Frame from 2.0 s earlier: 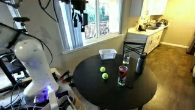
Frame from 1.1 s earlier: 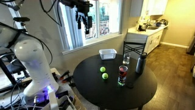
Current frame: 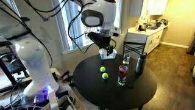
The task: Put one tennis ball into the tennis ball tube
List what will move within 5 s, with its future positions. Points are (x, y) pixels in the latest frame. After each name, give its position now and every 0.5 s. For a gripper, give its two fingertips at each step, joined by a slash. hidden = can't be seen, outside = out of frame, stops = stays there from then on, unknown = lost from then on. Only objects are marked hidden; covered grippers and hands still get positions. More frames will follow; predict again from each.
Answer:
gripper: (107, 55)/(101, 49) (108, 58)/(102, 52) (109, 59)/(103, 54) (109, 59)/(103, 54) (108, 59)/(103, 54) (108, 61)/(102, 57) (107, 66)/(102, 61) (106, 68)/(101, 63) (106, 68)/(101, 64) (105, 70)/(100, 67) (105, 70)/(101, 67)

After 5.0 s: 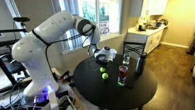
green tennis ball: (103, 69) (103, 69) (104, 62) (108, 56) (113, 56) (118, 60) (122, 63) (122, 63) (123, 68) stops
gripper: (105, 70)/(101, 67) (105, 70)/(102, 67) (107, 63)/(104, 60) (111, 57)/(107, 54) (116, 55)/(112, 52) (121, 60)/(116, 57) (125, 64)/(121, 61) (124, 63)/(121, 61) (126, 68)/(122, 65) (127, 66)/(124, 63) (126, 67)/(122, 64)

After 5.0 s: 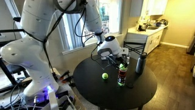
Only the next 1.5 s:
green tennis ball: (123, 67) (122, 78) stops
gripper: (126, 67)/(122, 64) (126, 68)/(121, 63) (125, 65)/(120, 60) (125, 64)/(119, 60)

